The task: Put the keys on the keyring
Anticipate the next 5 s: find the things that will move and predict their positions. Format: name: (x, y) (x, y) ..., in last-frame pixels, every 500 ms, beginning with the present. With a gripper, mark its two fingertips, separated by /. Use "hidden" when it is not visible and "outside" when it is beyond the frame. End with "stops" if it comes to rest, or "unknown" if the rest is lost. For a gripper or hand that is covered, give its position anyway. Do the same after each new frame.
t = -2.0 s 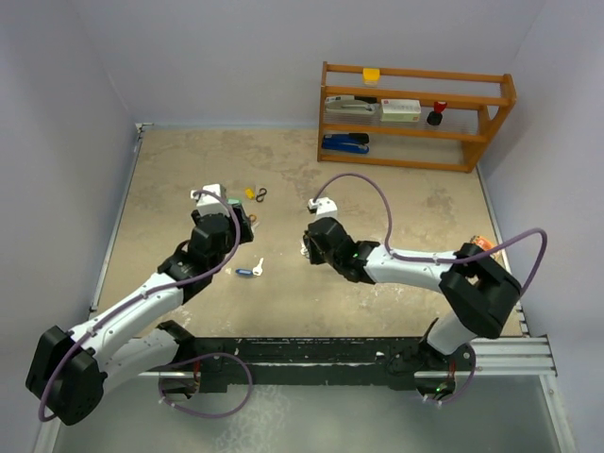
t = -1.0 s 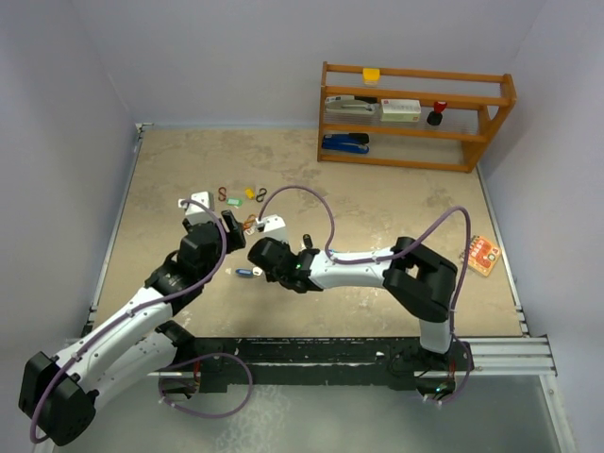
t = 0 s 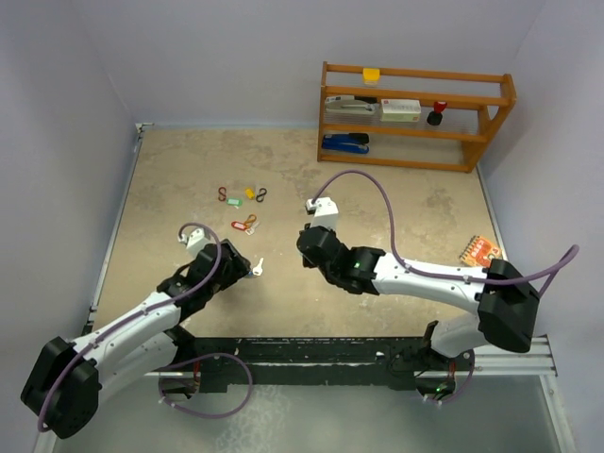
key with blue tag: (250, 270) (250, 270) (250, 270) (251, 271) (251, 265) (256, 242) (279, 233) (293, 234) (298, 236) stops
robot's left gripper: (228, 274)/(247, 262) (233, 275)/(249, 263) (238, 271)/(248, 264) (243, 268)/(244, 268) (243, 256)/(244, 256) (252, 236)/(253, 235) (276, 227)/(277, 227) (291, 230)/(292, 230) (295, 233)/(296, 232) (298, 235)/(299, 235) (299, 236)/(300, 236)
robot's right gripper: (306, 244)/(306, 244) (314, 244)/(314, 244) (317, 244)/(317, 244) (318, 244)/(318, 244) (315, 244)/(315, 244) (311, 243)/(311, 243) stops

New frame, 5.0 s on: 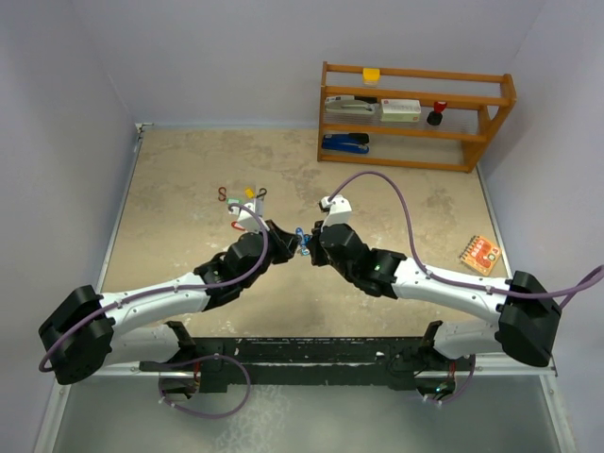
key with blue tag: (301, 238) (302, 239) (304, 240) (308, 243) (320, 247) hidden (354, 231) (353, 226) (351, 219) hidden hidden
blue S-shaped clip: (309, 240) (312, 240) (316, 240) (323, 238) (330, 237) (346, 233) hidden hidden hidden hidden (361, 210)
robot's left gripper: (299, 236)/(300, 236) (299, 236)/(301, 236) (301, 239)/(302, 239) (306, 244)/(307, 244) (298, 247)/(310, 245) (286, 245)/(300, 241) (268, 244)/(296, 237) stops
robot's right gripper: (309, 242)/(309, 242) (311, 241)/(311, 241) (317, 240)/(317, 240) (320, 241)/(320, 241) (329, 235)/(329, 235) (349, 226)/(349, 226) (365, 213)/(365, 213) (357, 205)/(357, 205) (347, 195)/(367, 196) (336, 226)/(358, 222) (325, 261)/(346, 250)

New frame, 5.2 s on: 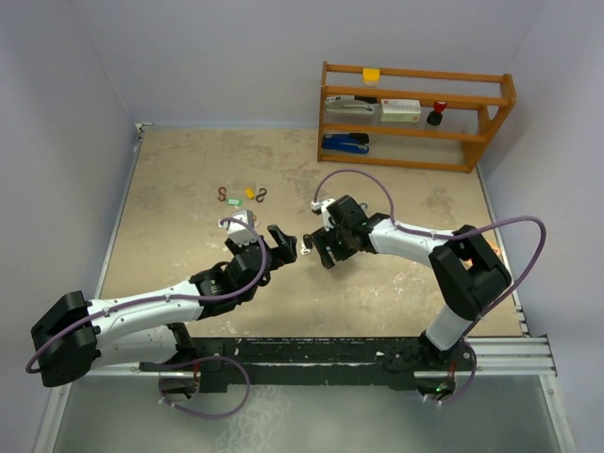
teal S-shaped clip: hidden hidden hidden hidden (334, 250) (335, 229) (343, 231) (347, 232) (348, 231) (349, 233) (346, 243)
robot's left gripper: (265, 244)/(294, 238) (265, 245)/(294, 238) (265, 245)/(294, 238) (265, 244)/(294, 237) (264, 244)/(293, 237) (267, 244)/(295, 238) (289, 239)/(314, 236) (300, 242)/(316, 241) (306, 243)/(315, 243) (307, 244)/(313, 244) (299, 223)/(314, 223)
robot's right gripper: (324, 263)/(343, 251) (329, 260)/(343, 251) (328, 258)/(340, 249) (332, 254)/(334, 253) (334, 252)/(334, 252) (338, 229)/(338, 229) (345, 234)/(345, 234) (350, 232)/(350, 232) (351, 232)/(351, 232) (352, 234)/(352, 234) (349, 244)/(349, 244)

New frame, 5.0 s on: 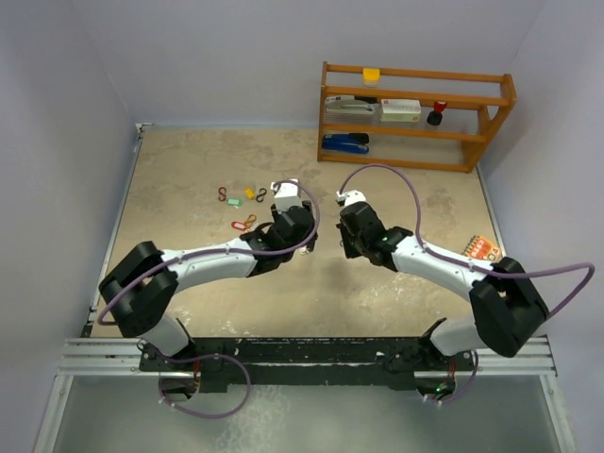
robot's left gripper: (297, 221)/(312, 221) (260, 227)/(287, 222) (248, 227)/(278, 220) (247, 227)/(276, 220) stops
robot's right gripper: (348, 244)/(348, 244) (322, 238)/(322, 238) (313, 242)/(313, 242) (313, 244)/(313, 244) (316, 249)/(316, 249) (316, 251)/(316, 251) (315, 247)/(315, 247) (313, 245)/(313, 245) (313, 247)/(313, 247) stops

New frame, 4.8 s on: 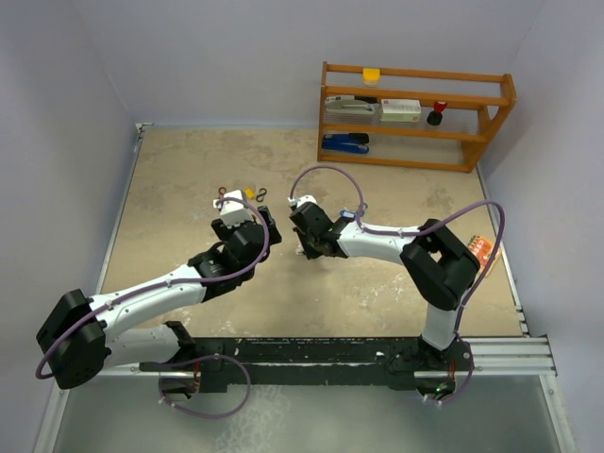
robot's left gripper: (242, 228)/(272, 220) (242, 228)/(272, 220) (242, 228)/(272, 220) (242, 228)/(271, 220) (241, 227)/(271, 219) (241, 227)/(271, 219) (236, 228)/(265, 219) (221, 228)/(251, 216) (217, 229)/(248, 217) stops
robot's right gripper: (311, 250)/(311, 250) (309, 253)/(309, 253) (309, 255)/(309, 255) (316, 247)/(316, 247) (322, 241)/(322, 241) (333, 240)/(333, 240) (347, 233)/(347, 233) (352, 232)/(352, 232) (353, 235)/(354, 233) stops

